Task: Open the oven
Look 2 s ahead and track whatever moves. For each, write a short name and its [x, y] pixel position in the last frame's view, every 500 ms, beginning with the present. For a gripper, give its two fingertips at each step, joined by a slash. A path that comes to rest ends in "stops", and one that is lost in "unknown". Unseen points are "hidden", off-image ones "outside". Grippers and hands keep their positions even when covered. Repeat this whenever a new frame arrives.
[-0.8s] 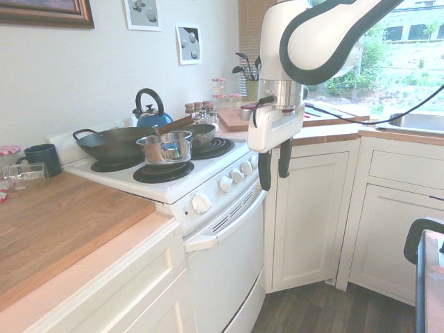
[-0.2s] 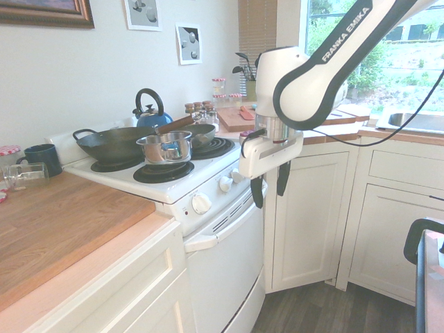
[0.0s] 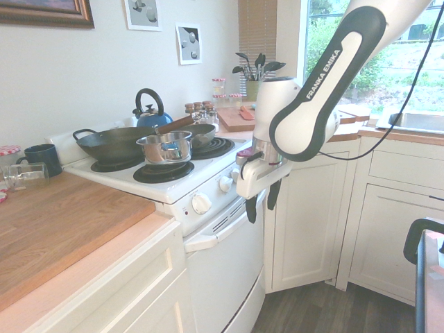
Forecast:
white oven door: [227, 259] [227, 259] [229, 261] [231, 262] [261, 274]
robot gripper: [253, 223]/[271, 210] [231, 224]/[246, 210] [237, 227]/[251, 213] [243, 230]/[256, 215] [300, 240]/[309, 226]

